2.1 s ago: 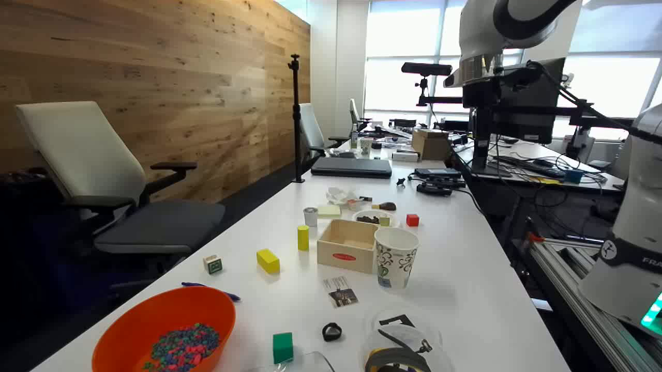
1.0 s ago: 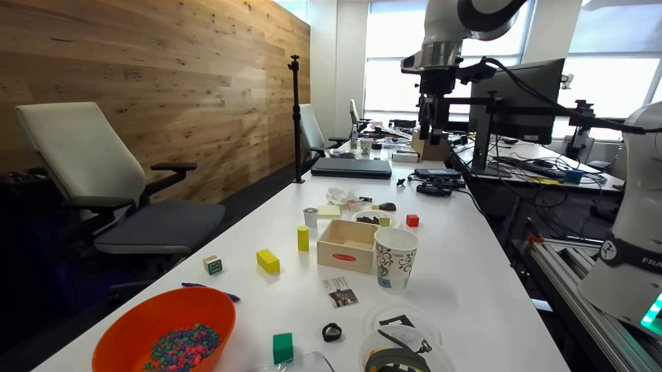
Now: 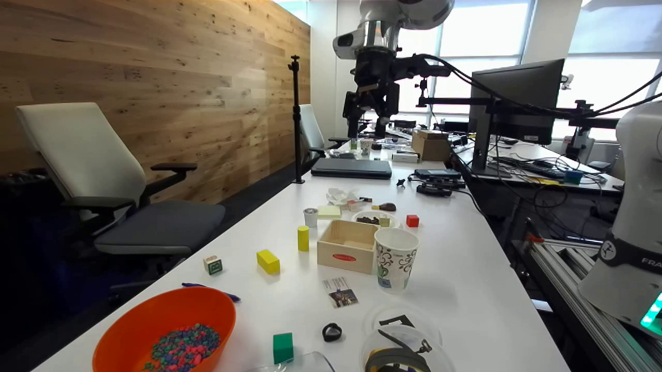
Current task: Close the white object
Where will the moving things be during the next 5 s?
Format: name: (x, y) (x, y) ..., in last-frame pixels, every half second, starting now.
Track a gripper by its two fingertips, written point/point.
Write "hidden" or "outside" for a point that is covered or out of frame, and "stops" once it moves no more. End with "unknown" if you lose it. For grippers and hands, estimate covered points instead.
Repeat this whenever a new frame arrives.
gripper: (353, 138)/(378, 138) (331, 173)/(366, 168) (305, 201)/(348, 187) (280, 220)/(325, 199) (267, 230)/(290, 218) (279, 270)/(298, 266) (280, 290)/(298, 292) (259, 301)/(273, 305) (244, 329)/(255, 339) (232, 348)/(240, 360) (244, 337)/(253, 339)

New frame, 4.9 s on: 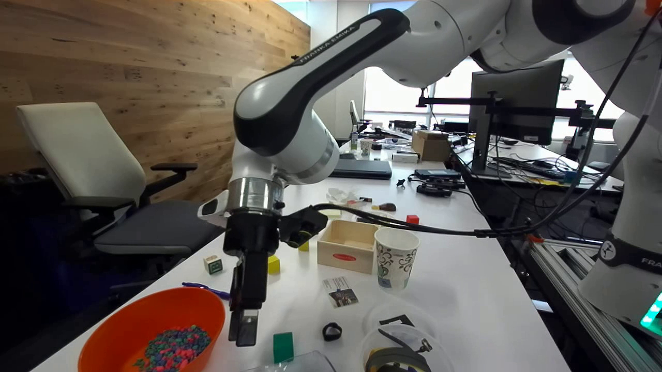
gripper: (238, 341)/(247, 347) (255, 331)/(264, 329) (257, 335)/(266, 334) (269, 360)/(279, 362) outside outside outside (287, 362)/outside (318, 331)/outside (370, 304)/(363, 337) (376, 302)/(367, 334)

